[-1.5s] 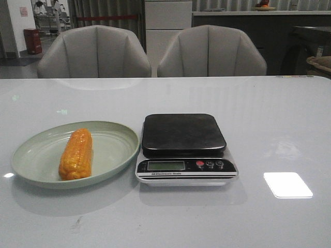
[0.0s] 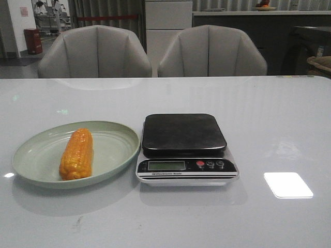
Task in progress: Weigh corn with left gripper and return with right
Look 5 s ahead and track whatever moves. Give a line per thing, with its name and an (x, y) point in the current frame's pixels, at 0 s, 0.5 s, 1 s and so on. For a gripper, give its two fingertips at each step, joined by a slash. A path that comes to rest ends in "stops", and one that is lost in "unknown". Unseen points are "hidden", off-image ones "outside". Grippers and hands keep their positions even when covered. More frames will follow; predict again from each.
orange corn cob: (77, 154) (77, 154) (77, 154) (77, 154) (80, 151) (103, 136) (165, 108) (178, 126) stops
robot's left gripper: outside outside outside (29, 125)/(66, 124) (65, 163)/(100, 163) (104, 150)/(122, 150) (171, 126)/(189, 126) (173, 141)/(209, 139) (155, 91)/(194, 87) (90, 63)/(131, 59) outside

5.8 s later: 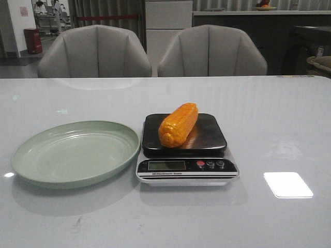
orange corn cob: (178, 125) (178, 125) (178, 125) (178, 125) (178, 125) (178, 125) (173, 122) (161, 116) (149, 110) (95, 126) (69, 153)
robot's right gripper: outside outside outside outside outside (204, 33)/(247, 48) (156, 79)/(198, 86) (158, 128)/(197, 132) (154, 136)/(183, 140) (74, 137)/(106, 142) (48, 157)/(89, 162)

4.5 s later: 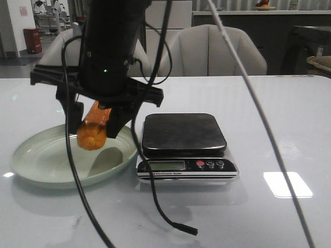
orange corn cob: (96, 126) (69, 153) stops
robot's right gripper: (75, 135)/(106, 141) (48, 158)/(89, 162) (89, 122)/(130, 120) (171, 82)/(206, 84) (244, 31)/(285, 37) outside outside stops

